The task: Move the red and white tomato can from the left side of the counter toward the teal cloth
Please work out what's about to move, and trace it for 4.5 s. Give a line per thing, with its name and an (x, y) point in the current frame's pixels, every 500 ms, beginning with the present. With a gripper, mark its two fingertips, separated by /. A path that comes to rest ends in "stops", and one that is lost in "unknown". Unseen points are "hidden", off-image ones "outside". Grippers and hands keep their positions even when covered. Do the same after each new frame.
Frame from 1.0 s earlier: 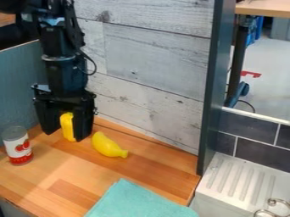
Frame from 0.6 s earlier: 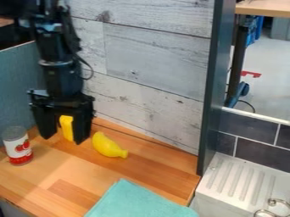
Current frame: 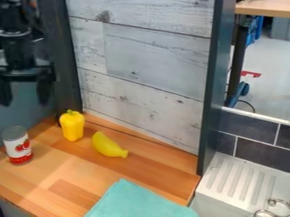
red and white tomato can: (18, 145) (18, 145) (18, 145) (18, 145) (18, 145) (18, 145) (20, 156) (54, 166) (61, 170) (68, 173)
black robot gripper: (6, 106)/(44, 104) (0, 105)/(20, 100) (0, 117)/(22, 109) (0, 126)/(24, 117) (0, 133)/(22, 123) (0, 138)/(23, 127) (1, 158)/(33, 147) (34, 165)/(65, 152) (32, 155)/(65, 143) (30, 144)/(65, 135)

